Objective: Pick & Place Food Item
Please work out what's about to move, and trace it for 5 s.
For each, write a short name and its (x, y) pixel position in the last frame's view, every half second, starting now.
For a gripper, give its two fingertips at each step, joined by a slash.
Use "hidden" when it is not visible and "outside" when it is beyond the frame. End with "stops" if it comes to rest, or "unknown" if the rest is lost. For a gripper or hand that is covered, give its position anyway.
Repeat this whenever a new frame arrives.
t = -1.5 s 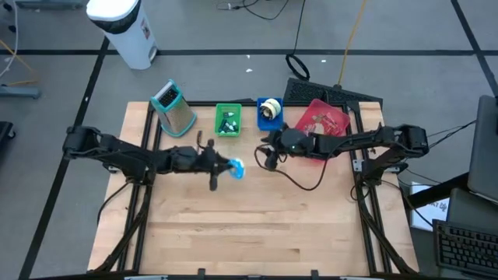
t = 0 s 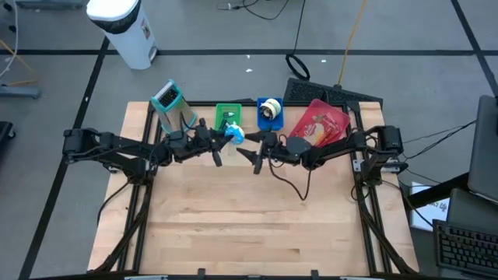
blue frosted donut: (235, 135) (236, 136) (237, 138) (243, 134) (256, 124) (267, 116) (266, 118) (268, 121) stops
robot's left gripper: (233, 134)/(234, 136) (235, 137)/(235, 140) (234, 137)/(236, 140) (223, 126)/(227, 139) (212, 125)/(219, 138) (215, 128)/(221, 141) (215, 128)/(221, 140) (215, 129)/(221, 140) (210, 130)/(216, 142) (183, 136)/(186, 150) (194, 148)/(194, 161)
robot's right gripper: (237, 147)/(241, 135) (238, 145)/(243, 134) (239, 142)/(241, 139) (241, 143)/(241, 142) (267, 114)/(268, 113) (266, 118)/(267, 117) (267, 119)/(268, 117) (266, 122)/(271, 116) (275, 111)/(281, 104) (312, 124)/(317, 117) (320, 132)/(324, 124)

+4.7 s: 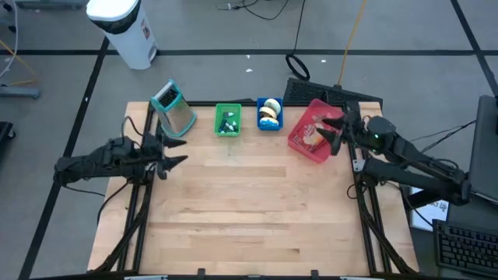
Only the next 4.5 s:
robot's left gripper: (187, 142)/(188, 156) (195, 150)/(196, 164) stops
robot's right gripper: (316, 128)/(321, 120) (319, 135)/(322, 127) (311, 143)/(314, 134) (312, 164)/(312, 153) (317, 163)/(317, 151) (311, 168)/(311, 156) stops

